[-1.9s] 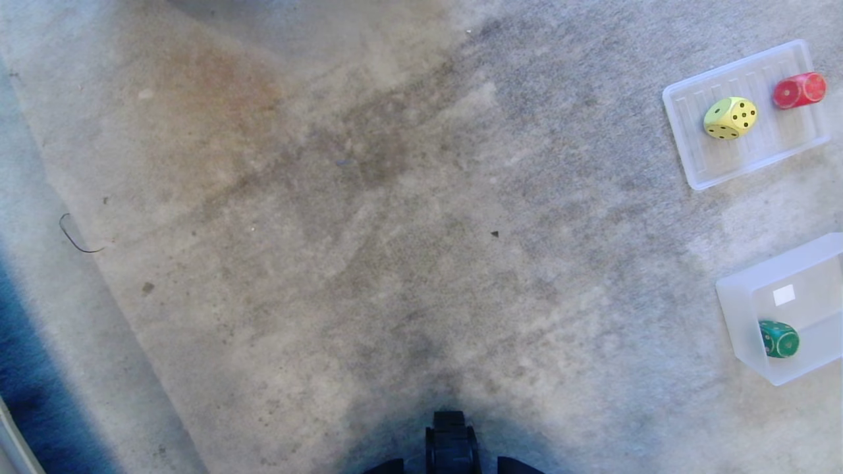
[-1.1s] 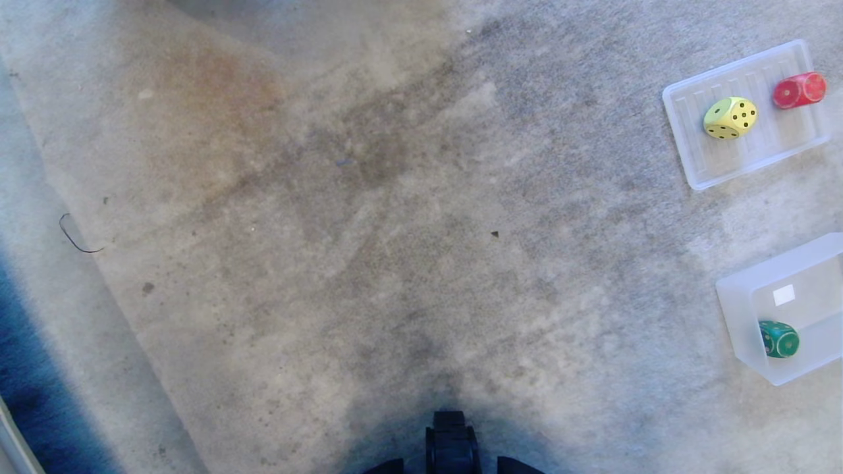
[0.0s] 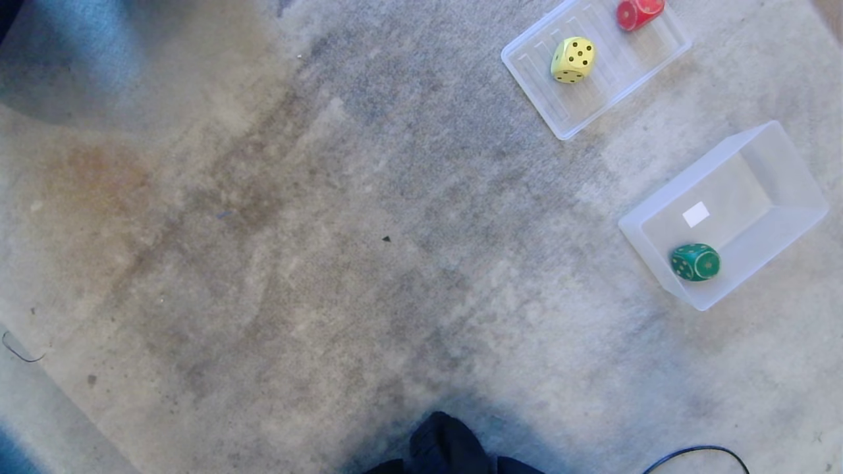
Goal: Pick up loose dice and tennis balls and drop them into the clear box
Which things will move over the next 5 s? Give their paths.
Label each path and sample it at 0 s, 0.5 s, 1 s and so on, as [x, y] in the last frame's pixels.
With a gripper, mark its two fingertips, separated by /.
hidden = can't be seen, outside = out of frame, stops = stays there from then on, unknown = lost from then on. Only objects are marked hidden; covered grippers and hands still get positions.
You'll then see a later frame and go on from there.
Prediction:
green tennis ball: hidden hidden hidden hidden hidden [807, 263] [786, 246] [749, 237] [732, 240] stops
robot's right gripper: outside outside outside outside outside [827, 307]/outside [748, 228]/[790, 247] [738, 221]/[793, 247] [777, 218]/outside outside outside

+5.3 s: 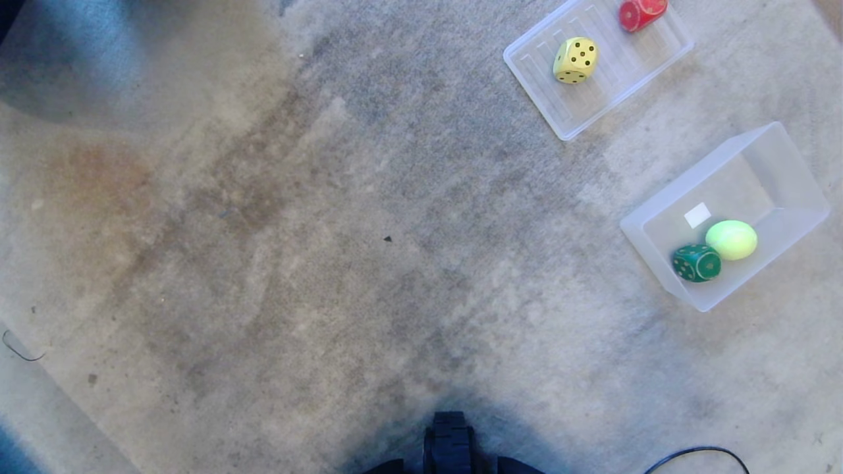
green tennis ball: [732, 240] [732, 240] [729, 241] [711, 249] [709, 250] [709, 250] [710, 253] [711, 292] [713, 344] [711, 381] [715, 389]
yellow die: [576, 61] [576, 61] [573, 65] [559, 90] [557, 91] [557, 91] [559, 95] [561, 134] [564, 184] [565, 223] [574, 228]

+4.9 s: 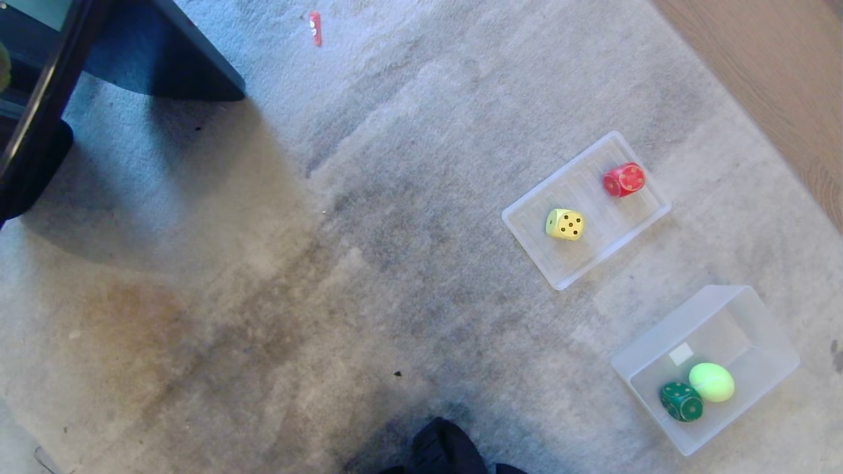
green tennis ball: [711, 383] [741, 425] [751, 442] stops
yellow die: [565, 225] [629, 248] [653, 261] [653, 261] [653, 261] [653, 261] [653, 261] [653, 261] [653, 261] [690, 283] [767, 332]
robot's right gripper: outside outside outside outside outside [732, 261]/[737, 263] [670, 251]/[705, 272] [653, 245]/[695, 274] [643, 243]/[686, 275] [647, 256]/[670, 273] [702, 264]/[735, 281]

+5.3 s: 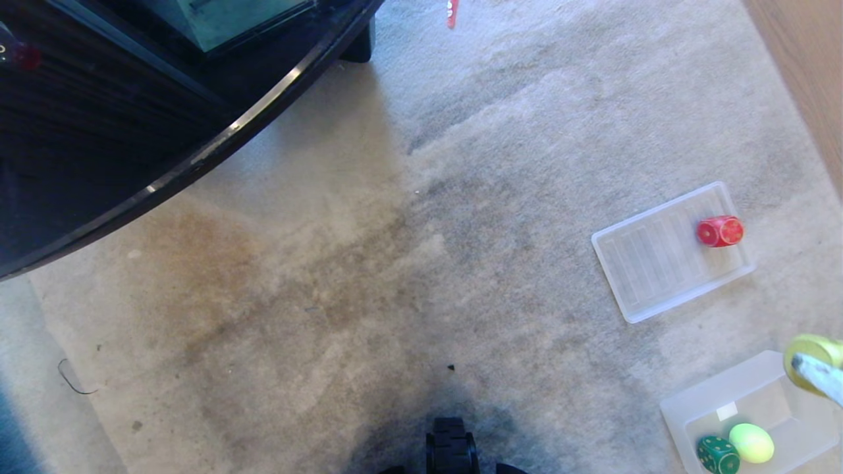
green tennis ball: [751, 442] [751, 442] [751, 442] [750, 444] [745, 450] [740, 452] [720, 423] [671, 367] [637, 338] [642, 334] [655, 325]
yellow die: [819, 365] [842, 473] hidden hidden hidden hidden hidden hidden hidden hidden hidden
robot's right gripper: [803, 360]/outside outside outside stops

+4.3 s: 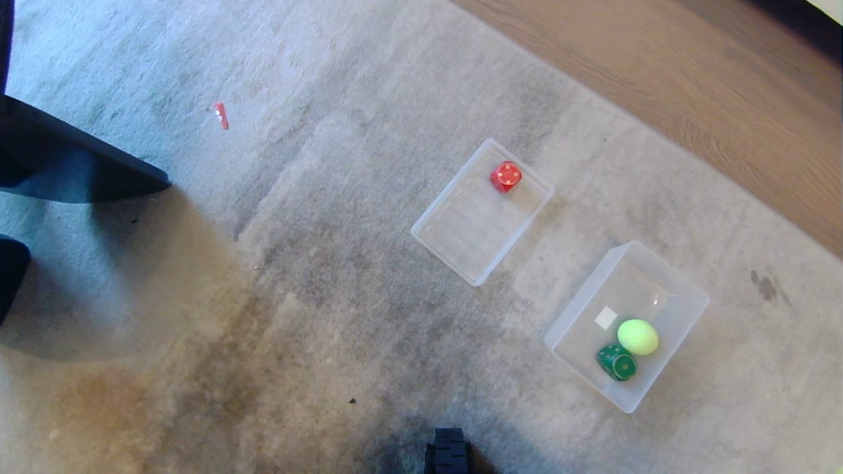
green tennis ball: [637, 337] [650, 327] [664, 320] [664, 320] [664, 320] [664, 320] [664, 320] [664, 320] [664, 320] [664, 320] [670, 326]
yellow die: hidden hidden hidden hidden [781, 284] [678, 263] [645, 289] [635, 296] [635, 296] [635, 296] [642, 302]
robot's right gripper: outside outside outside outside [762, 263]/[800, 280] [665, 263]/[693, 278] [664, 284]/[713, 303] [744, 317]/[790, 331] outside outside outside

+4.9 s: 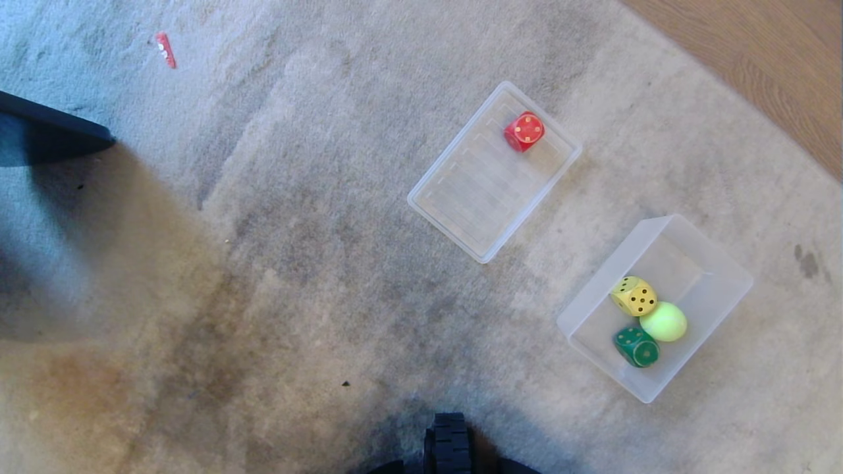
green tennis ball: [664, 320] [687, 343] [711, 367] [733, 389] [743, 403] [743, 403] [743, 403] stops
yellow die: [635, 296] [663, 318] [691, 340] [717, 362] [728, 374] [728, 374] [729, 374] [734, 371] stops
robot's right gripper: outside outside outside outside outside outside outside outside outside [814, 280]/[816, 281] [737, 171]/[774, 181]

